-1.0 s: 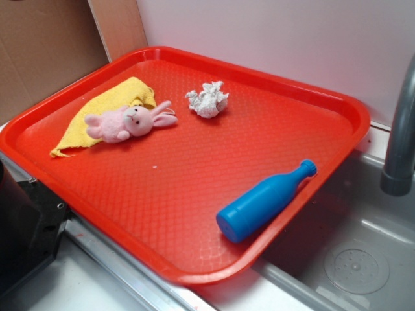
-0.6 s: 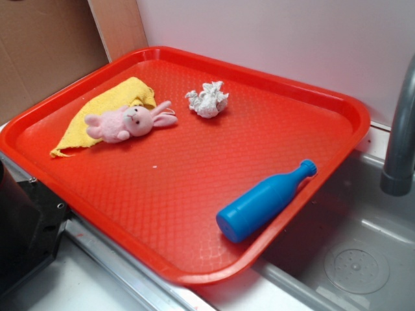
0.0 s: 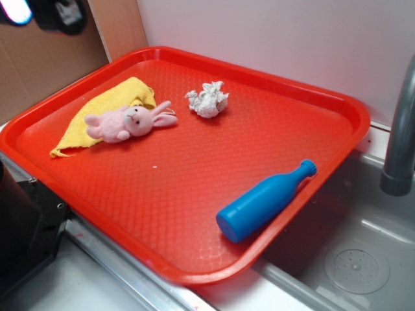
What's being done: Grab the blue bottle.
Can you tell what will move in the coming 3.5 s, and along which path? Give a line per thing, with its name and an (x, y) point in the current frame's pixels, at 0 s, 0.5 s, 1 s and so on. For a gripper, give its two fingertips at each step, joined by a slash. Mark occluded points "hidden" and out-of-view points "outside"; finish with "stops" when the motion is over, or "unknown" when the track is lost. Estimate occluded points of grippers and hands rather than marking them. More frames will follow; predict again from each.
blue plastic bottle: (263, 203) (263, 203) (263, 203) (263, 203) (267, 201) (269, 197) (241, 177) (164, 88)
robot's right gripper: (33, 28)/(76, 33) (108, 86)/(154, 90) (184, 148)/(236, 163) (229, 188)/(283, 212) (248, 204)/(302, 230) (258, 209)/(301, 229) (236, 184)/(277, 200) (160, 104)/(200, 111)

